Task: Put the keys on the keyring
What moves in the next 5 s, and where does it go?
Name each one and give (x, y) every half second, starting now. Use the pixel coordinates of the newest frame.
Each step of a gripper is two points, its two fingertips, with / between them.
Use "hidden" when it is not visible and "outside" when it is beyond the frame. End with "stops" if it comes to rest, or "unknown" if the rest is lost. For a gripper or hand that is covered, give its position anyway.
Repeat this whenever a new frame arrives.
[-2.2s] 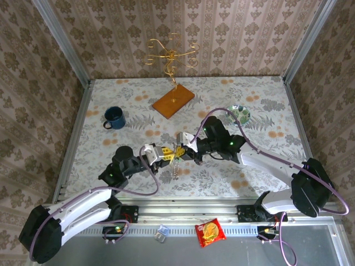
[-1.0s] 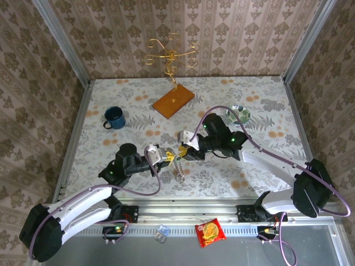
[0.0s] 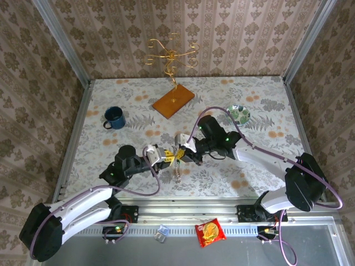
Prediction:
robot's right gripper: (177, 158)/(177, 158) (176, 157)/(176, 157) (180, 159)/(180, 153) (180, 158)/(180, 153) (181, 157)/(182, 150) (179, 157)/(180, 151) (179, 156)/(179, 155) (178, 159)/(179, 157) (180, 154)/(180, 150) (178, 155)/(178, 155) (178, 154)/(178, 154)

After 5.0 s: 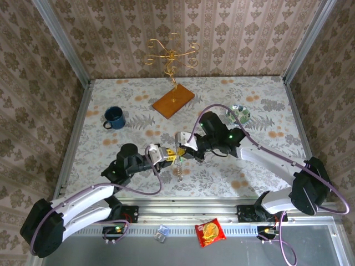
robot's right gripper: (179, 154)/(179, 154) (179, 157)/(178, 152) (181, 156)/(181, 151) (183, 155)/(184, 148) (182, 158)/(182, 152) (182, 155)/(182, 155) (182, 157)/(182, 156) (185, 157)/(186, 151) (183, 154)/(183, 151) (181, 154)/(181, 154) (181, 154)/(181, 154)

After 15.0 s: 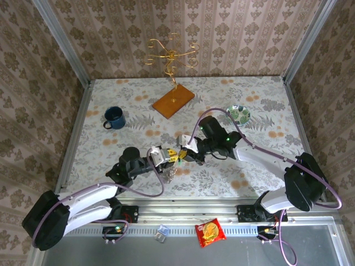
robot's right gripper: (180, 157)/(180, 157) (180, 157)/(179, 157) (184, 158)/(184, 152) (181, 158)/(182, 152) (181, 154)/(183, 152) (180, 155)/(182, 154) (180, 155)/(180, 155) (180, 155)/(180, 155) (179, 154)/(180, 153) (187, 159)/(188, 154) (181, 155)/(182, 151)

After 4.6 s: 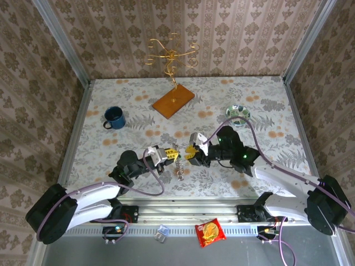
large metal keyring holder: (179, 162) (180, 163) (180, 162) (181, 165) (179, 164) (179, 163) (179, 162) (181, 162) (188, 160) (154, 164) (154, 155)
key with green tag: (180, 157) (182, 158) (181, 158) (182, 159) (181, 158) (181, 157) (181, 157) (182, 156) (188, 155) (154, 155) (164, 149)
key with yellow tag: (176, 158) (176, 159) (176, 159) (177, 160) (176, 160) (176, 159) (176, 158) (178, 158) (185, 155) (151, 154) (162, 146)
robot's left gripper: (178, 152)/(178, 153) (179, 154)/(179, 154) (178, 153)/(179, 154) (179, 155)/(179, 155) (179, 155)/(179, 155) (179, 154)/(179, 154) (179, 153)/(179, 153) (178, 154)/(178, 155) (161, 139)/(170, 150) (104, 135)/(123, 135) (101, 139)/(124, 138)
robot's right gripper: (185, 157)/(186, 152) (180, 155)/(181, 152) (180, 154)/(180, 154) (181, 155)/(181, 155) (186, 161)/(187, 158) (181, 163)/(182, 156) (181, 156)/(182, 155) (184, 156)/(184, 155) (187, 152)/(187, 151) (151, 149)/(152, 149) (169, 148)/(169, 148)

